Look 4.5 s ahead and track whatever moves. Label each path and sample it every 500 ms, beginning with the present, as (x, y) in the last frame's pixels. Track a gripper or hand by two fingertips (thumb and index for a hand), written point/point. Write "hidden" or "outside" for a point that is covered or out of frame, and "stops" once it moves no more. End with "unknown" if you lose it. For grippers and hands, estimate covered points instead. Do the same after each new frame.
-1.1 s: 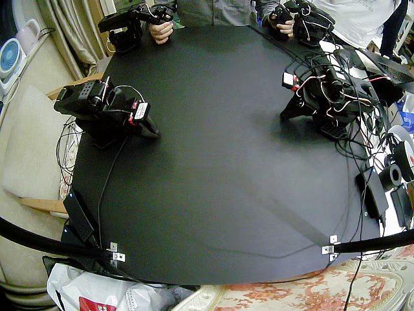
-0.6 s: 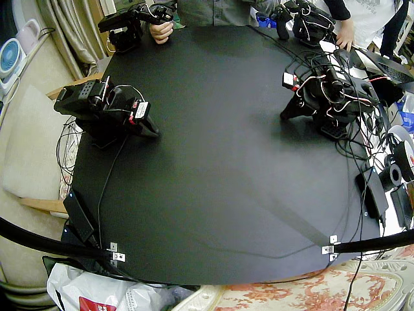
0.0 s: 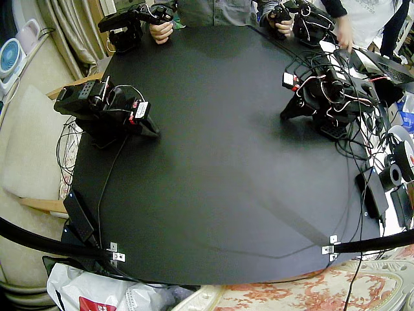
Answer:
left gripper: (159, 137)/(159, 133) (158, 135)/(158, 131) (158, 132)/(158, 129) (157, 131)/(157, 128) (157, 130)/(157, 127) (157, 128)/(157, 125) (157, 129)/(157, 125) (157, 130)/(157, 126) (157, 131)/(157, 128) (158, 133)/(158, 130)
right gripper: (281, 119)/(280, 116) (277, 119)/(276, 115) (273, 118)/(273, 114) (281, 84)/(280, 80) (297, 26)/(295, 22) (258, 13)/(257, 7) (261, 37)/(258, 30) (276, 68)/(272, 61) (292, 98)/(287, 92) (284, 112)/(281, 108)
operator hand on the right: (271, 16)/(281, 22) (270, 15)/(280, 22) (269, 14)/(280, 21) outside outside outside outside outside (276, 7)/(289, 12) (273, 14)/(286, 19)
standing person's hand: (351, 43)/(349, 52) (299, 43)/(303, 61) (247, 44)/(256, 70) (234, 31)/(241, 58) (247, 10)/(247, 32) (243, 3)/(240, 19) outside outside outside (382, 49)/(380, 63)

